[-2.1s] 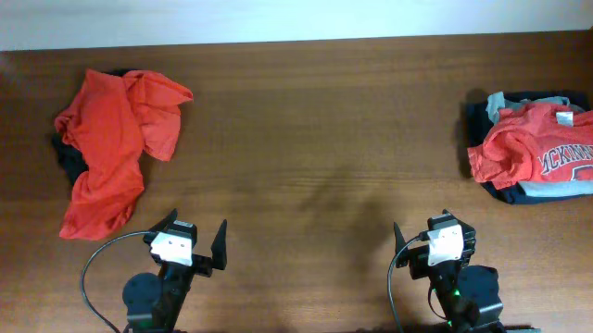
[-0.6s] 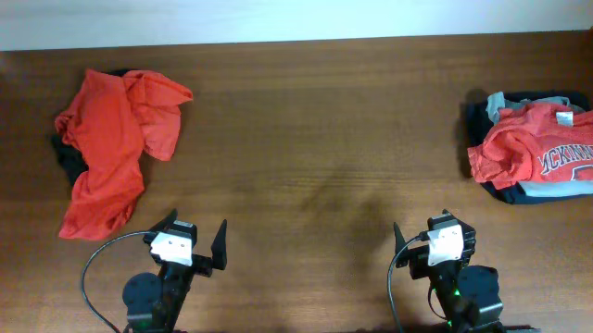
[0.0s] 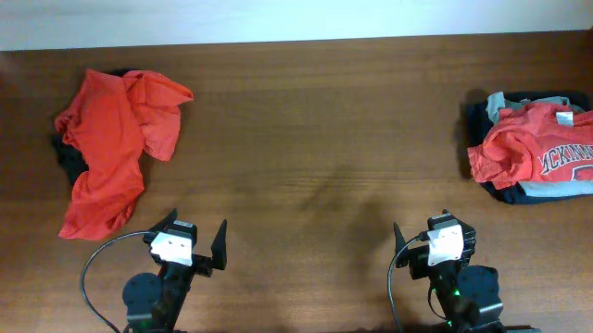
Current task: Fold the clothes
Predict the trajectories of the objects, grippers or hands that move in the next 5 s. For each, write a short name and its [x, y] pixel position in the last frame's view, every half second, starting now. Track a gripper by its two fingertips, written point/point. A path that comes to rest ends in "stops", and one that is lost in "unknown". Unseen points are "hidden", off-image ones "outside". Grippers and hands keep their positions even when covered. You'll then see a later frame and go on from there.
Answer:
red soccer T-shirt: [116, 143] [116, 143] [116, 143] [116, 143] [116, 143] [116, 143] [116, 143] [116, 143] [116, 143] [116, 143] [125, 126]
robot's left gripper: [177, 212]/[223, 221] [180, 212]/[226, 222] [191, 209]/[235, 223] [174, 206]/[219, 210] [147, 162]/[198, 159] [169, 146]/[213, 145] [111, 123]/[156, 111] [93, 105]/[132, 93] [111, 108]/[135, 101] [120, 106]/[121, 105] [98, 76]/[98, 76]
robot's right gripper: [396, 225]/[442, 212] [391, 227]/[436, 212] [363, 239]/[401, 204] [362, 234]/[398, 206] [359, 185]/[398, 165] [333, 171]/[365, 154] [299, 178]/[331, 153] [296, 183]/[329, 158] [296, 183]/[329, 159] [296, 182]/[329, 158] [293, 177]/[327, 152]

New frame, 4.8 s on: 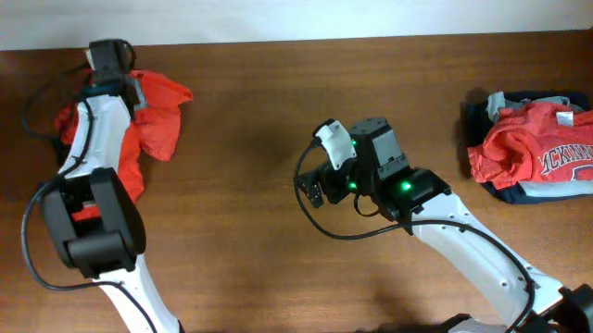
red soccer T-shirt: [116, 142] [136, 109] [165, 109] [192, 111] [217, 112] [242, 108] [256, 100] [257, 99] [259, 98] [258, 100] [256, 104]
robot's left gripper: [115, 102]/[115, 102] [90, 30]/[90, 30] [108, 2]/[108, 2] outside outside outside outside outside outside outside [188, 10]/[188, 10]
robot's right gripper: [295, 180]/[328, 156] [299, 166]/[333, 147] [315, 156]/[347, 144] [308, 167]/[338, 149] [312, 170]/[343, 151] [306, 154]/[336, 154] [271, 150]/[298, 156] [254, 150]/[282, 154] [247, 142]/[280, 146] [243, 134]/[263, 135] [277, 137]/[277, 137]

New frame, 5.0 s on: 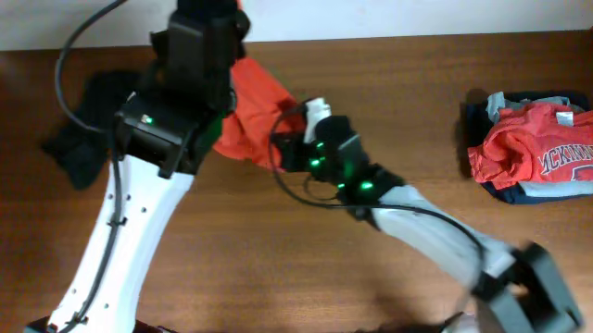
red soccer T-shirt: [256, 104] [268, 119] [289, 112] [309, 107] [324, 97] [380, 90] [394, 102] [326, 124] [320, 123] [322, 121] [329, 120]
robot's left gripper: [188, 10]/[188, 10] [150, 43]/[150, 43] [160, 47]/[160, 47] [191, 46]/[191, 46] [199, 17]/[199, 17] outside [298, 10]/[298, 10] [220, 39]/[254, 44] [230, 71]/[263, 77] [255, 94]/[285, 102] [284, 123]/[312, 136]
robot's right gripper: [277, 137]/[277, 137] [318, 102]/[318, 102] [359, 76]/[359, 76] [382, 67]/[383, 67] [384, 57]/[384, 57] [447, 58]/[447, 58] [422, 69]/[423, 70] [331, 93]/[331, 93] [302, 91]/[302, 91] [294, 85]/[324, 92] [377, 76]/[405, 86]

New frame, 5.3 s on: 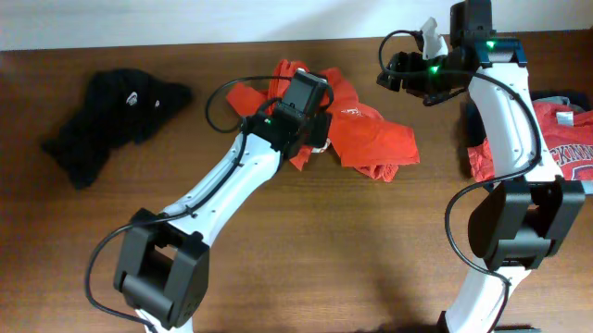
robot's left gripper: [293, 114]/[321, 121] [298, 124]/[323, 126] [298, 123]/[315, 123] [299, 116]/[310, 116] [297, 117]/[312, 116] [304, 119]/[307, 119] [295, 88]/[295, 88] [267, 70]/[267, 70] [257, 65]/[257, 65] stops
robot's right gripper: [378, 80]/[406, 89] [381, 85]/[410, 93] [382, 88]/[411, 95] [383, 90]/[412, 98] [383, 92]/[412, 99] [383, 93]/[413, 100] [382, 102]/[413, 108] [337, 132]/[366, 127] [328, 155]/[354, 144] [337, 152]/[355, 143] [352, 142]/[353, 142]

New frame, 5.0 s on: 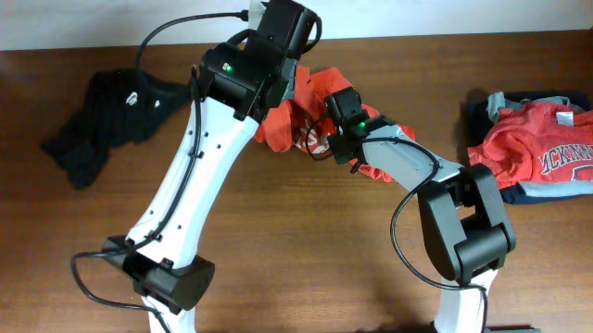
red soccer T-shirt: [334, 118] [313, 104] [304, 83] [288, 102] [241, 131] [212, 148] stops
robot's left gripper: [256, 68]/[256, 68] [240, 45]/[240, 45] [124, 19]/[124, 19] [118, 19]/[118, 19] [112, 19]/[112, 19] [116, 20]/[116, 20] [121, 21]/[121, 21] stops
robot's right gripper: [352, 142]/[353, 142] [381, 94]/[381, 94] [441, 40]/[442, 40] [436, 61]/[437, 61] [416, 81]/[426, 79] [357, 118]/[368, 115] [271, 127]/[288, 115] [244, 137]/[265, 129] [245, 134]/[267, 127] [245, 137]/[263, 132] [246, 145]/[247, 145]

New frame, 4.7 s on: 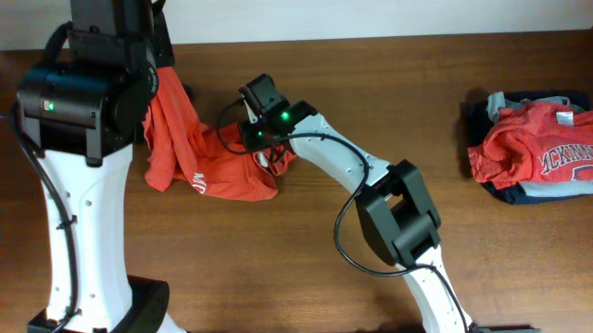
red soccer T-shirt: [211, 150] [213, 150] [227, 125] [236, 114] [258, 107] [290, 113] [290, 140] [322, 78] [334, 26] [317, 74] [316, 85]
robot's left gripper: [123, 24]/[123, 24] [123, 25]/[123, 25] [123, 24]/[123, 24] [123, 24]/[123, 24] outside [21, 9]/[21, 9] outside outside outside [152, 56]/[152, 56] [160, 88]/[160, 88]
robot's right gripper: [243, 140]/[258, 135] [256, 144]/[257, 144] [275, 89]/[276, 89] [324, 72]/[325, 71] [441, 10]/[441, 10] [534, 27]/[534, 27] outside outside outside [473, 40]/[474, 40] [466, 66]/[466, 66]

